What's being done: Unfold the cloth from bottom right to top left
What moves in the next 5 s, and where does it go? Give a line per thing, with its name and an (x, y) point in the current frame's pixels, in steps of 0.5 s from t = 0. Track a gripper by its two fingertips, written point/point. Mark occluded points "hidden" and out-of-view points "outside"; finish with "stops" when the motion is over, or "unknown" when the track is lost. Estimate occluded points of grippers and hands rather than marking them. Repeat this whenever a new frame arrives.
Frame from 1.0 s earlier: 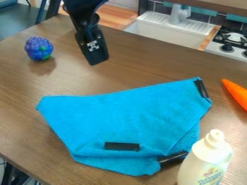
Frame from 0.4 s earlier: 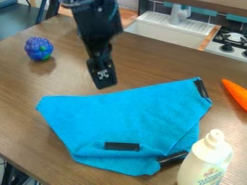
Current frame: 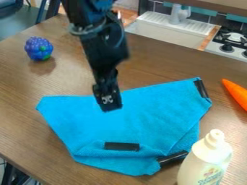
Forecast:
blue cloth with black tape: (130, 124) (130, 124) (130, 124) (130, 124) (130, 124) (130, 123) (129, 121) (126, 113) (123, 106) (123, 104) (123, 101)
black robot gripper: (112, 109)/(108, 90) (114, 134)/(110, 113) (118, 150)/(114, 128) (121, 157)/(118, 134) (122, 155)/(121, 144) (119, 141)/(118, 137) (117, 95)/(117, 91) (114, 63)/(113, 60) (109, 46)/(108, 43) (102, 45)/(101, 42) (96, 44)/(95, 41)

